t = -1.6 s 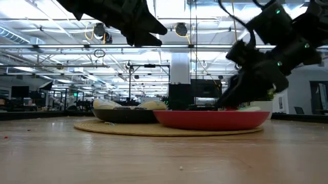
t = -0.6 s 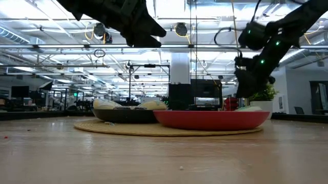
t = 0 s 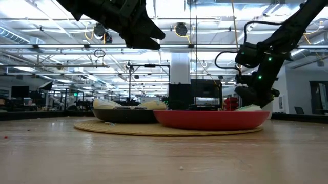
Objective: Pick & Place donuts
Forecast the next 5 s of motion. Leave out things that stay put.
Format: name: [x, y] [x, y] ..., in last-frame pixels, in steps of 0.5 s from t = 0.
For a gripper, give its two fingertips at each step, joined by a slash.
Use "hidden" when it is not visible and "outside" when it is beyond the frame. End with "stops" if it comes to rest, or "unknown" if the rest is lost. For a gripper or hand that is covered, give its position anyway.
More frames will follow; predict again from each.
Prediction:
white-frosted donut: hidden hidden hidden hidden hidden hidden hidden hidden [212, 80] [196, 77] [189, 106]
robot's right gripper: [242, 110]/[251, 108] [238, 116]/[247, 114] [243, 116]/[250, 115] [244, 118]/[252, 116] [250, 121]/[258, 118] [251, 121]/[260, 119] [255, 122]/[260, 120] [240, 113]/[244, 113] [210, 74]/[209, 78] [195, 84]/[193, 85] [192, 112]/[191, 112]

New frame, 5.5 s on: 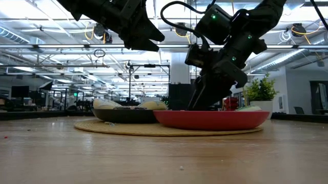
white-frosted donut: hidden hidden hidden hidden hidden hidden [216, 99] [218, 71] [237, 61] [256, 45] [272, 29]
robot's left gripper: [160, 49]/[165, 40] [160, 50]/[165, 41] [160, 50]/[165, 40] [159, 51]/[165, 41] [159, 51]/[164, 41] [160, 49]/[165, 39] [131, 55]/[133, 45] [98, 65]/[99, 55] [98, 61]/[99, 51] [95, 68]/[99, 61] [94, 69]/[99, 62]
robot's right gripper: [193, 112]/[189, 111] [193, 92]/[190, 94] [210, 84]/[210, 82] [218, 105]/[221, 103] [216, 116]/[220, 113] [217, 115]/[219, 113] [213, 99]/[214, 100] [213, 70]/[212, 72] [232, 58]/[230, 61] [248, 45]/[245, 48] [271, 22]/[266, 26]

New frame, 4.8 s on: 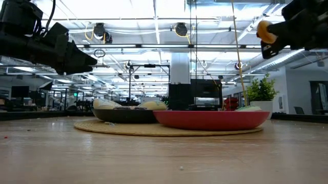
white-frosted donut: [267, 32] [279, 24] [289, 15] [290, 3] [280, 20] [266, 43] [253, 67] [253, 63] [255, 54] [247, 56] [223, 49]
robot's right gripper: [264, 27]/[258, 31] [272, 22]/[267, 26] [294, 5]/[286, 9] outside/[287, 4] [252, 42]/[250, 44] [249, 65]/[248, 67] [250, 77]/[249, 78] [249, 72]/[248, 74] [251, 63]/[249, 65] [245, 50]/[242, 53] [220, 39]/[217, 42]

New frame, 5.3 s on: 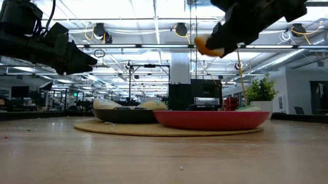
white-frosted donut: [209, 45] [198, 73] [198, 99] [200, 111] hidden hidden hidden hidden hidden hidden hidden
robot's right gripper: [205, 47]/[202, 50] [192, 75]/[190, 76] [195, 104]/[192, 104] [201, 118]/[196, 118] [203, 115]/[193, 117] [207, 46]/[196, 60] outside/[243, 9] [278, 3]/[256, 23] [292, 0]/[267, 21] [294, 9]/[268, 28] [294, 18]/[268, 34]

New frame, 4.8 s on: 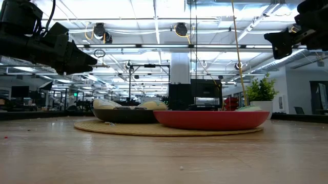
robot's right gripper: [294, 16]/[268, 33] [281, 32]/[260, 44] [276, 37]/[259, 53] stops

